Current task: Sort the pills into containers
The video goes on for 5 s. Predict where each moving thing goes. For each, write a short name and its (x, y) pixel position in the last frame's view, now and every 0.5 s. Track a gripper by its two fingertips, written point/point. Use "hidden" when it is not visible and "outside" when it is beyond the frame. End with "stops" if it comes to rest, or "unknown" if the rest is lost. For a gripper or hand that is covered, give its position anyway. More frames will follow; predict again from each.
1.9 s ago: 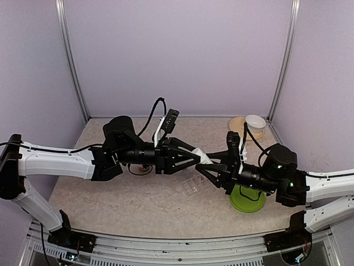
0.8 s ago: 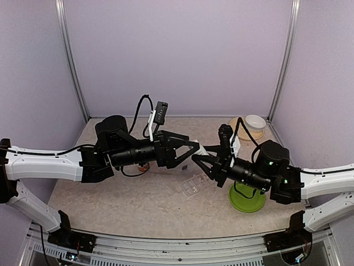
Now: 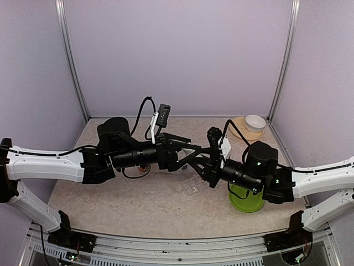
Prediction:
small white pill bottle: (192, 154) (186, 156) (196, 147) (184, 154) (190, 154) (194, 154) (198, 155) (199, 155) (199, 159) (199, 159) (195, 158)
robot's left gripper: (192, 142)/(202, 150) (192, 141)/(202, 149) (190, 141)/(199, 147) (189, 142)/(198, 148) (183, 137)/(192, 140) (185, 142)/(197, 141) (190, 147)/(197, 146) (193, 148)/(196, 147) (195, 151)/(197, 151) (196, 152)/(197, 154) (193, 151)/(195, 152)
robot's right gripper: (187, 158)/(191, 153) (179, 164)/(183, 157) (188, 152)/(194, 146) (180, 159)/(185, 153) (183, 159)/(188, 152) (189, 159)/(194, 152) (190, 159)/(195, 152) (191, 158)/(196, 151) (192, 162)/(196, 156) (193, 164)/(196, 159) (189, 169)/(204, 151)

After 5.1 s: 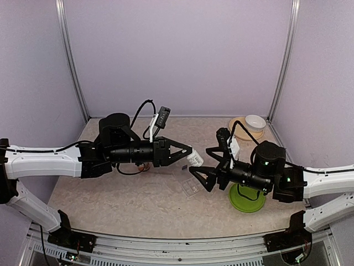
small white pill bottle: (194, 157) (169, 146) (151, 140) hidden hidden hidden hidden hidden hidden hidden hidden
robot's left gripper: (189, 149)/(192, 150) (168, 140)/(173, 142) (136, 131)/(142, 131) (118, 134)/(124, 134) (118, 146)/(123, 146) (117, 146)/(126, 146) (111, 136)/(128, 134) (149, 122)/(167, 122) (168, 155)/(185, 151) (173, 168)/(189, 162) (170, 169)/(186, 163)
robot's right gripper: (190, 169)/(206, 151) (196, 163)/(215, 147) (197, 164)/(216, 148) (197, 165)/(216, 149) (196, 166)/(215, 150) (195, 167)/(214, 151) (197, 164)/(217, 151) (203, 169)/(222, 160) (209, 168)/(227, 162) (204, 180)/(220, 174) (202, 185)/(216, 180)

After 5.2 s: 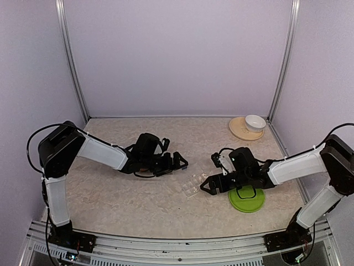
clear plastic pill organizer: (192, 180) (191, 181) (191, 182) (191, 183) (190, 184) (190, 185) (189, 186) (189, 187) (188, 188) stops
robot's left gripper: (173, 169)/(188, 164) (177, 171)/(190, 166) (183, 172)/(194, 167) (186, 172)/(196, 170) (189, 177)/(199, 176) (184, 179)/(196, 177) (182, 174)/(195, 171) (183, 176)/(196, 173) (188, 182)/(201, 180) (178, 181)/(192, 177) (168, 183)/(183, 178)
robot's right gripper: (201, 187)/(215, 183) (198, 187)/(211, 184) (197, 186)/(211, 183) (196, 186)/(209, 183) (196, 186)/(208, 183) (195, 186)/(208, 184) (197, 185)/(210, 183) (190, 197)/(204, 195) (189, 196)/(202, 194) (190, 195)/(204, 192) (189, 179)/(201, 169)

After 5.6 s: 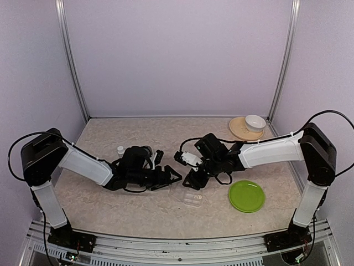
robot's left gripper: (170, 183)/(182, 178) (173, 185)/(182, 179) (176, 183)/(184, 178) (171, 188)/(180, 182) (171, 187)/(177, 184) (173, 187)/(175, 186) stops
robot's right gripper: (183, 185)/(189, 175) (184, 189)/(188, 181) (183, 189)/(186, 182) (182, 187)/(185, 181) (180, 185)/(184, 179) (181, 188)/(184, 182) stops

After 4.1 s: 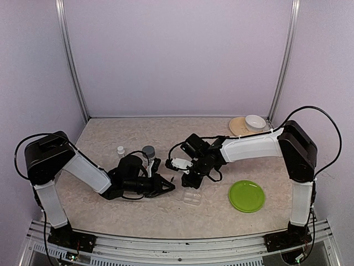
robot's left gripper: (174, 188)/(175, 187) (173, 189)/(174, 188) (173, 189)/(174, 188) (173, 189)/(174, 189) (173, 189)/(174, 188) (173, 189)/(175, 188) (173, 189)/(175, 187) (178, 183)/(181, 181) (181, 183)/(184, 182) (176, 180)/(181, 178) (174, 187)/(180, 184)
robot's right gripper: (183, 186)/(184, 184) (182, 185)/(182, 185) (181, 183)/(181, 183) (182, 180)/(182, 180) (191, 183)/(191, 183) (190, 184)/(191, 182) (192, 183)/(196, 178) (201, 187)/(209, 182) (198, 189)/(206, 185) (200, 185)/(209, 181) (202, 190)/(211, 186)

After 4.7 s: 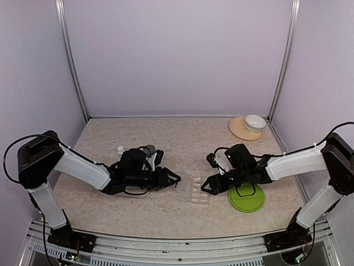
clear plastic pill organizer: (194, 190) (194, 190) (195, 189) (194, 189) (194, 189) (192, 191) (187, 194) (185, 195) stops
robot's left gripper: (175, 182)/(181, 179) (175, 186)/(181, 182) (180, 185)/(185, 182) (184, 182)/(190, 179) (185, 183)/(191, 180) (186, 184)/(192, 181) (185, 184)/(192, 181) (184, 185)/(191, 182) (184, 185)/(191, 183) (190, 183)/(197, 182) (191, 189)/(198, 188)
robot's right gripper: (202, 188)/(211, 185) (201, 191)/(210, 187) (199, 191)/(209, 188) (196, 189)/(205, 186) (194, 189)/(203, 186) (192, 190)/(200, 187) (190, 193)/(197, 191) (190, 198)/(197, 197) (189, 197)/(195, 197) (189, 194)/(194, 194) (190, 193)/(195, 195)

